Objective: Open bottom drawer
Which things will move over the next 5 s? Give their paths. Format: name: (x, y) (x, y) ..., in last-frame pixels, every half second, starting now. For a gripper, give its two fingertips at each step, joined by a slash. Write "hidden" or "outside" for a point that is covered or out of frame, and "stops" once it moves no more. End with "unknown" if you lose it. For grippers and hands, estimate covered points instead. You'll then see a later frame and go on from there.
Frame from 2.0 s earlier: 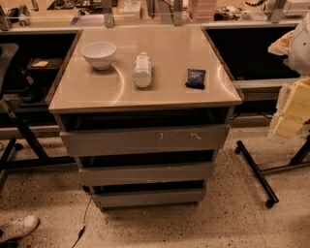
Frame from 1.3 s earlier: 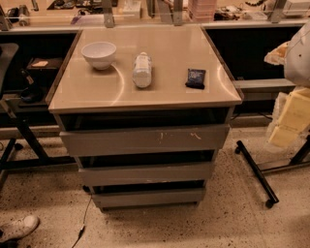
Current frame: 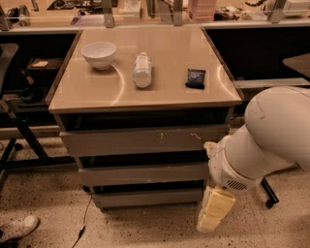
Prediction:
robot gripper with yellow fingers: (202, 230)/(204, 145) (187, 233)/(194, 156) (170, 235)/(180, 171) (164, 232)/(175, 173) (160, 230)/(172, 176) (155, 228)/(169, 179) (153, 227)/(168, 180) (150, 229)/(165, 183) (150, 229)/(164, 186) (150, 229)/(164, 188) (152, 230)/(166, 190)

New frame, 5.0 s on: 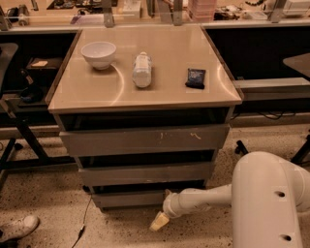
gray drawer: (149, 195) (149, 195) (149, 195) (149, 195) (149, 195) (149, 195) (149, 195) (149, 198) (149, 201) (150, 204) (150, 207)
robot gripper with yellow fingers: (152, 230)/(166, 190) (153, 226)/(167, 187) (154, 224)/(167, 186) (154, 223)/(166, 186) (154, 222)/(165, 186) (152, 223)/(163, 186) (151, 225)/(162, 187) (151, 230)/(160, 192) (151, 235)/(159, 198) (151, 240)/(158, 204) (153, 246)/(159, 211)

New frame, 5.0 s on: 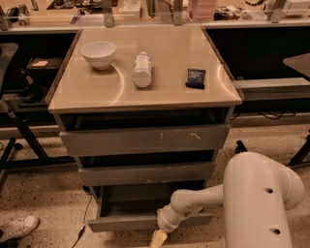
gray drawer: (150, 207) (150, 208) (150, 208) (150, 208) (150, 211) (151, 215) (151, 217) (151, 217) (151, 217) (151, 219) (151, 225)
robot gripper with yellow fingers: (153, 246)/(159, 211) (152, 246)/(158, 207) (151, 238)/(157, 198) (149, 244)/(156, 206) (150, 246)/(156, 215) (154, 246)/(159, 221) (158, 246)/(162, 224) (159, 246)/(163, 228) (158, 246)/(163, 226) (163, 246)/(167, 234) (170, 246)/(174, 246)

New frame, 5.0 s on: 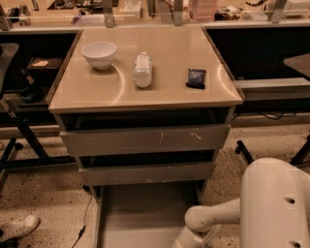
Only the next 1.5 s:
robot gripper with yellow fingers: (170, 246)/(174, 246) (177, 246)/(180, 246) (180, 246)/(184, 246) outside

